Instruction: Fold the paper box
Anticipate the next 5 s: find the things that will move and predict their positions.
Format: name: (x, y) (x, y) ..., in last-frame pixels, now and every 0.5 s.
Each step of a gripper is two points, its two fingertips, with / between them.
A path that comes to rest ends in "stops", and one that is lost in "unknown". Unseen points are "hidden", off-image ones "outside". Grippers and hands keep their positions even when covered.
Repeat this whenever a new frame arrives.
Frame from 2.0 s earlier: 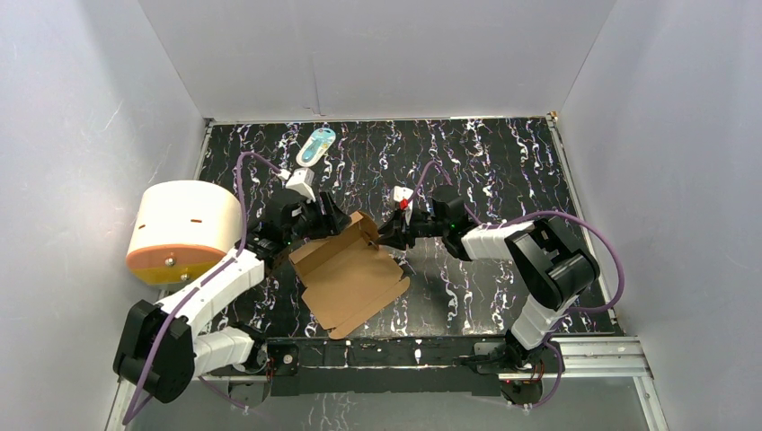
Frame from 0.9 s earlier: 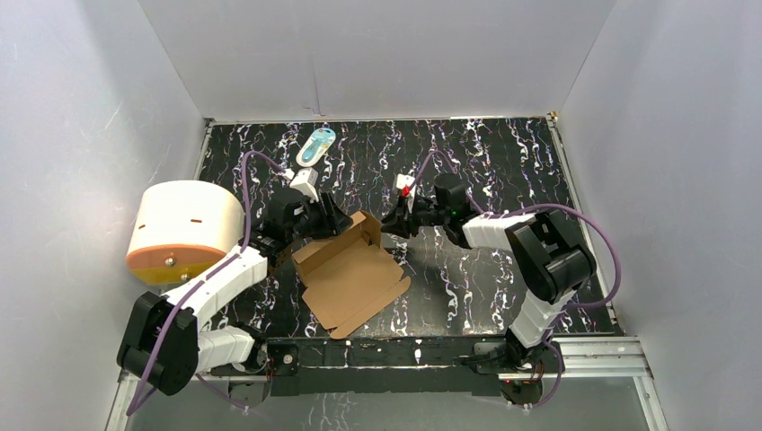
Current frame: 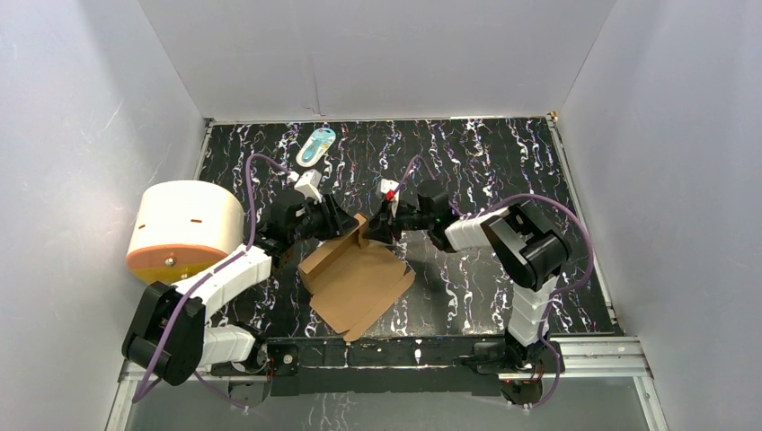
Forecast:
brown cardboard box: (356, 277) (371, 277) (374, 275) (368, 270) (371, 264) (377, 259) (379, 256) (379, 256) (379, 256) (379, 256) (376, 248)
robot's left gripper: (348, 223)/(358, 222) (352, 223)/(361, 221) (354, 220)/(363, 218) (354, 218)/(363, 216) (355, 221)/(365, 217) (358, 223)/(368, 219) (349, 230)/(369, 224) (330, 214)/(359, 210) (335, 213)/(369, 216) (347, 214)/(372, 219) (345, 218)/(356, 218)
robot's right gripper: (362, 235)/(363, 226) (358, 230)/(359, 226) (358, 225)/(359, 224) (362, 222)/(363, 220) (371, 214)/(372, 213) (376, 205)/(377, 205) (373, 207)/(379, 203) (382, 212)/(401, 200) (417, 212)/(449, 201) (429, 222)/(462, 214) (421, 227)/(453, 222)

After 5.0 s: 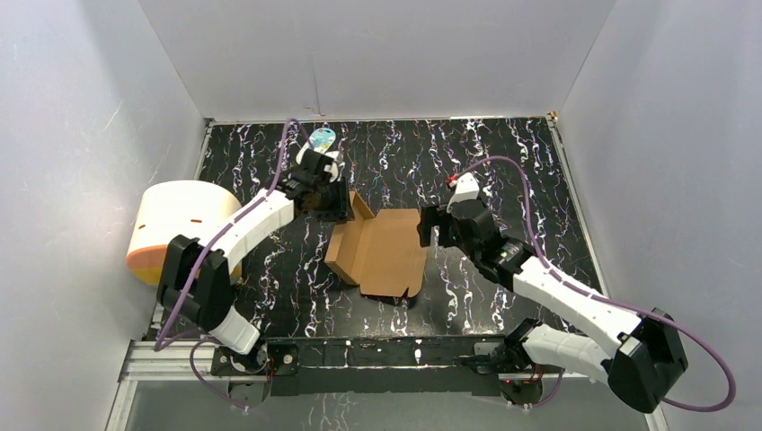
brown cardboard box: (376, 248) (382, 248) (382, 248) (392, 231) (377, 226) stops
robot's left gripper: (344, 219)/(354, 218) (341, 229)/(349, 225) (345, 235)/(352, 230) (319, 233)/(343, 223) (286, 218)/(320, 219) (288, 220)/(321, 225) (300, 208)/(330, 216) (317, 197)/(339, 207) (329, 203)/(338, 209) (336, 208)/(337, 208) (331, 204)/(334, 204)
robot's right gripper: (419, 226)/(451, 221) (410, 220)/(440, 217) (416, 225)/(421, 224) (404, 198)/(404, 198) (371, 190)/(371, 190) (363, 200)/(362, 191) (413, 194)/(418, 177) (420, 200)/(425, 187) (414, 205)/(415, 201) (415, 203)/(415, 203) (408, 196)/(408, 196)

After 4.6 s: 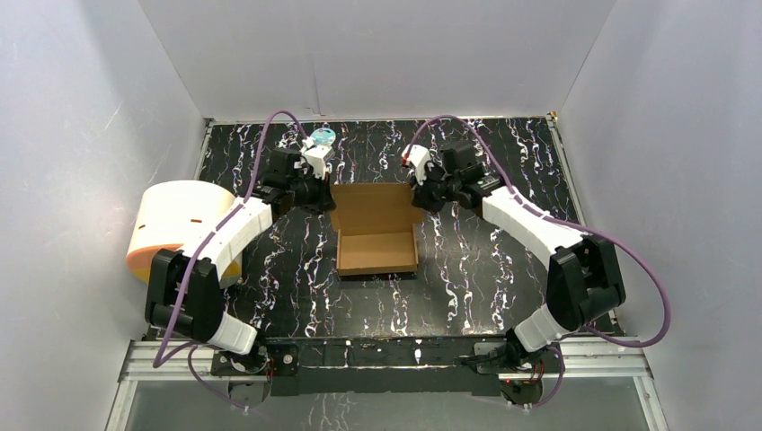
robot's left gripper: (335, 206)/(336, 206) (332, 203)/(334, 203) (328, 197)/(331, 197) (335, 202)/(338, 201) (336, 210)/(339, 209) (331, 230)/(338, 227) (321, 237)/(336, 234) (315, 223)/(331, 221) (331, 217)/(337, 217) (339, 219)/(343, 219) (341, 224)/(345, 225)
robot's right gripper: (412, 203)/(412, 203) (408, 194)/(408, 194) (404, 187)/(404, 187) (409, 195)/(409, 195) (410, 205)/(412, 205) (410, 225)/(416, 225) (411, 225)/(426, 223) (422, 212)/(437, 202) (412, 214)/(416, 210) stops

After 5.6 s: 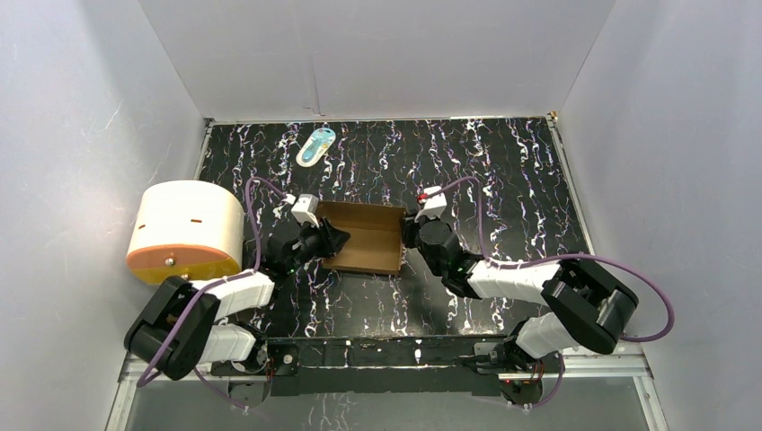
brown cardboard box: (362, 237) (370, 229) (368, 225) (366, 224) (367, 223) (369, 221) (371, 219) (372, 224) (372, 229) (372, 234) (373, 237)
robot's left gripper: (344, 232)/(349, 233) (319, 221)/(329, 222) (322, 210)/(337, 215) (310, 203)/(326, 209) (323, 199)/(333, 205) (329, 204)/(331, 205) (336, 204)/(338, 204) (337, 207)/(339, 207) (337, 214)/(340, 214) (337, 242)/(342, 243) (315, 249)/(338, 248)
robot's right gripper: (401, 217)/(407, 216) (413, 211)/(414, 210) (412, 204)/(412, 204) (412, 203)/(412, 203) (411, 203)/(411, 203) (409, 199)/(409, 199) (412, 200)/(412, 200) (411, 205)/(411, 205) (411, 213)/(411, 213) (411, 240)/(414, 240) (409, 248)/(432, 246)

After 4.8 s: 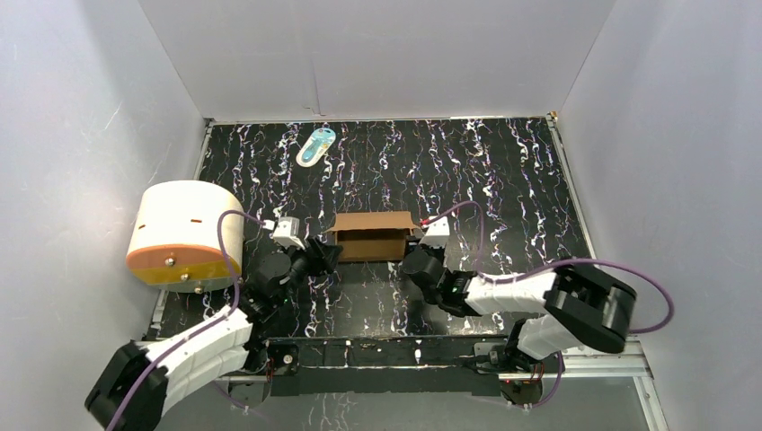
robot's left gripper: (325, 245)/(341, 245) (306, 231)/(333, 227) (315, 212)/(339, 209) (330, 238)/(343, 237) (330, 245)/(344, 243) (331, 247)/(344, 244) (336, 252)/(343, 250) (335, 255)/(345, 252) (325, 264)/(339, 259) (333, 262)/(341, 260) (323, 259)/(339, 256)
robot's right gripper: (407, 247)/(425, 246) (417, 241)/(446, 236) (411, 210)/(435, 205) (405, 235)/(421, 230) (406, 246)/(419, 242) (405, 246)/(418, 243) (406, 247)/(418, 244) (405, 247)/(417, 244) (406, 249)/(417, 246) (407, 249)/(414, 247) (411, 255)/(424, 248)

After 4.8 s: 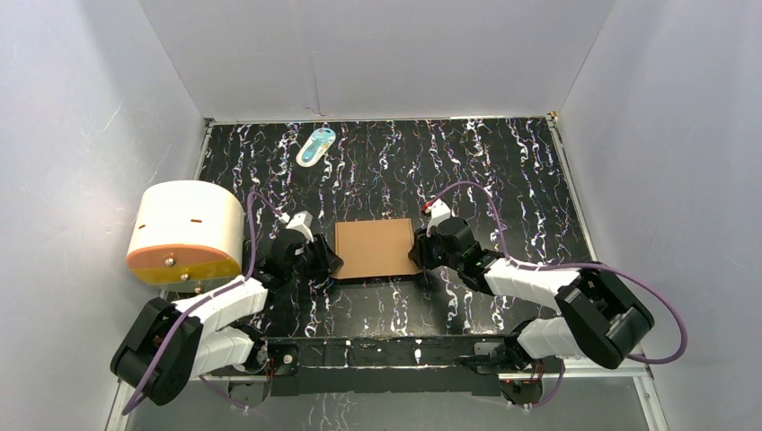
robot's left gripper: (331, 262)/(341, 260) (310, 242)/(334, 237) (293, 239)/(323, 236) (288, 239)/(318, 234) (283, 226)/(313, 220) (277, 229)/(307, 223) (267, 220)/(299, 216) (269, 227)/(301, 224) (284, 237)/(313, 237) (293, 225)/(321, 228) (306, 213)/(329, 217)
robot's right gripper: (409, 253)/(419, 249) (394, 257)/(409, 244) (375, 270)/(385, 247) (373, 275)/(379, 250) (370, 275)/(373, 253) (375, 264)/(375, 263) (364, 261)/(364, 261) (376, 241)/(376, 241) (370, 230)/(370, 229) (379, 226)/(381, 212) (411, 223)/(421, 211)

